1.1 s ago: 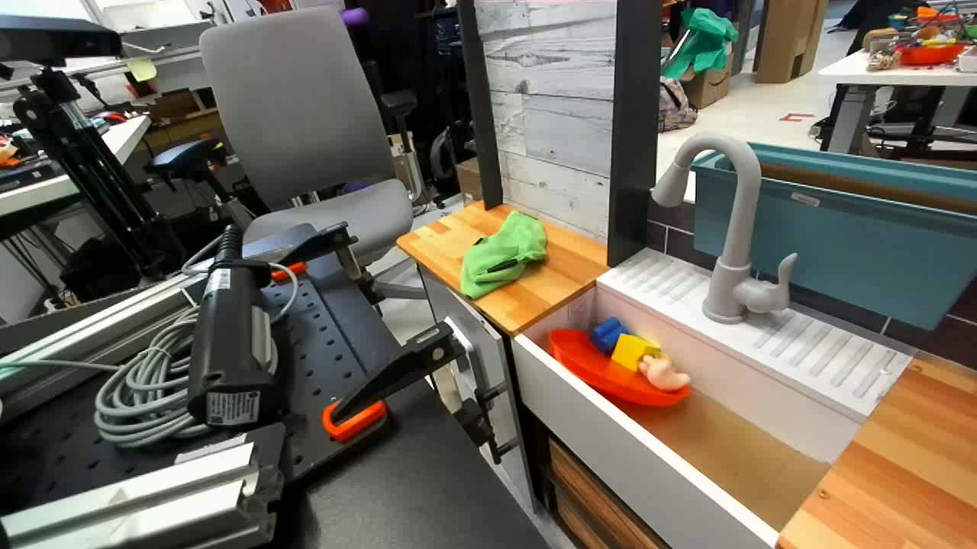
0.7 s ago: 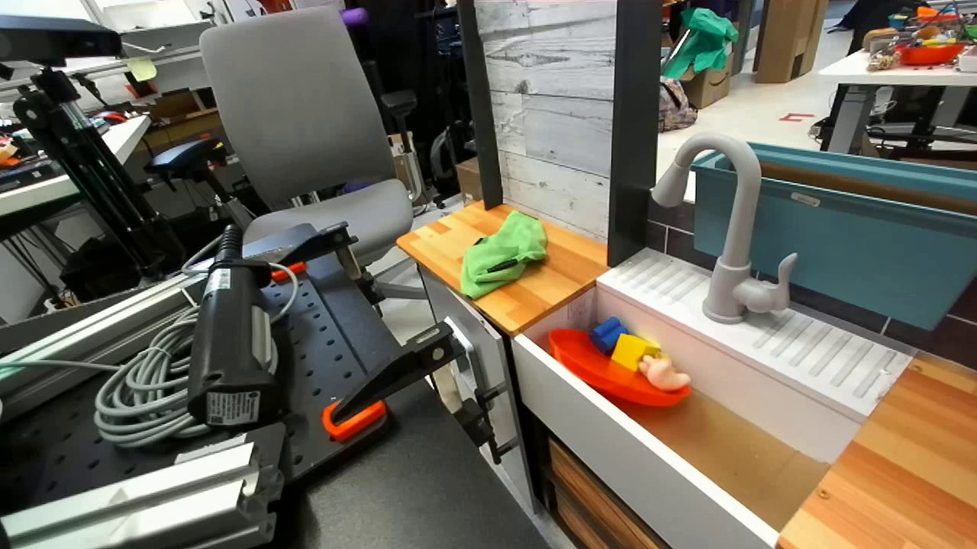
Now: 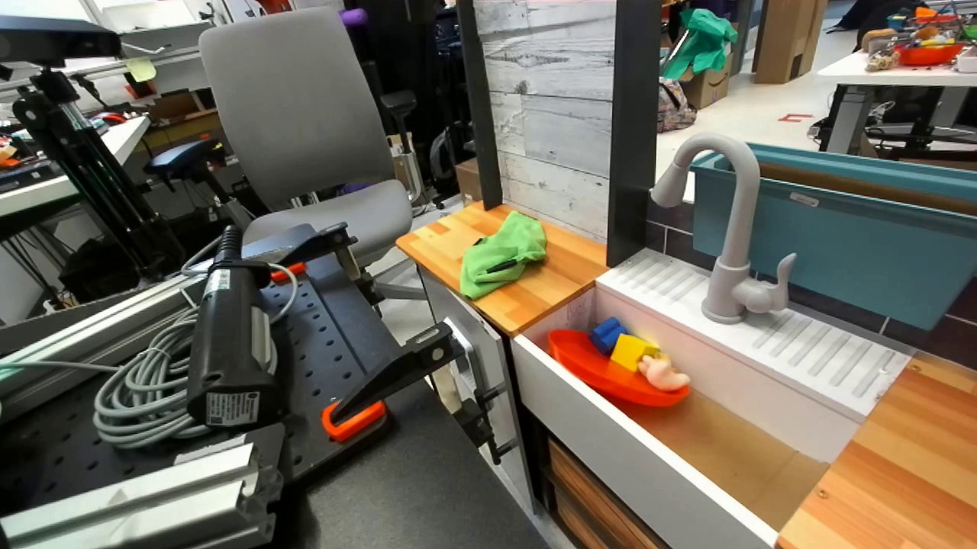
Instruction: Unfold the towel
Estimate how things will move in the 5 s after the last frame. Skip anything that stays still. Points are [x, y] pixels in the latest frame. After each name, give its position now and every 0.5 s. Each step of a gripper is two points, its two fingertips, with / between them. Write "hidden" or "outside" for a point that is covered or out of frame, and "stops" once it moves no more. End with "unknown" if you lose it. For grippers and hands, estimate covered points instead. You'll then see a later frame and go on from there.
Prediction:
green towel: [502, 255] [502, 255] [502, 255] [502, 255] [502, 255] [502, 256] [502, 258] [501, 261] [501, 264] [504, 251] [496, 223]
gripper: outside/[428, 25] [489, 178]/[444, 168] [495, 171]/[450, 162] [512, 205]/[470, 191] [532, 232]/[495, 217] [544, 258]/[509, 241] [543, 271]/[515, 257] [534, 273]/[525, 268] [532, 264]/[531, 263] [525, 218]/[524, 218] [496, 149]/[495, 149]

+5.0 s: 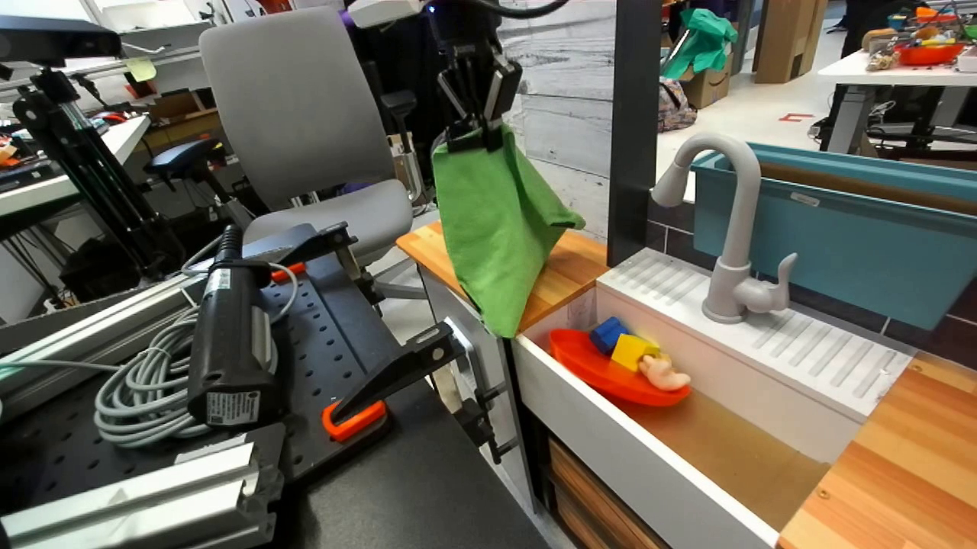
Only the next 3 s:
green towel: [496, 223] [471, 208] [481, 232] [482, 245] [484, 259] stops
gripper: [496, 149]/[495, 149] [473, 136]/[472, 136] [477, 176]/[476, 176] [500, 207]/[499, 206] [516, 265]/[515, 265] [525, 293]/[509, 284] [532, 267]/[496, 251]

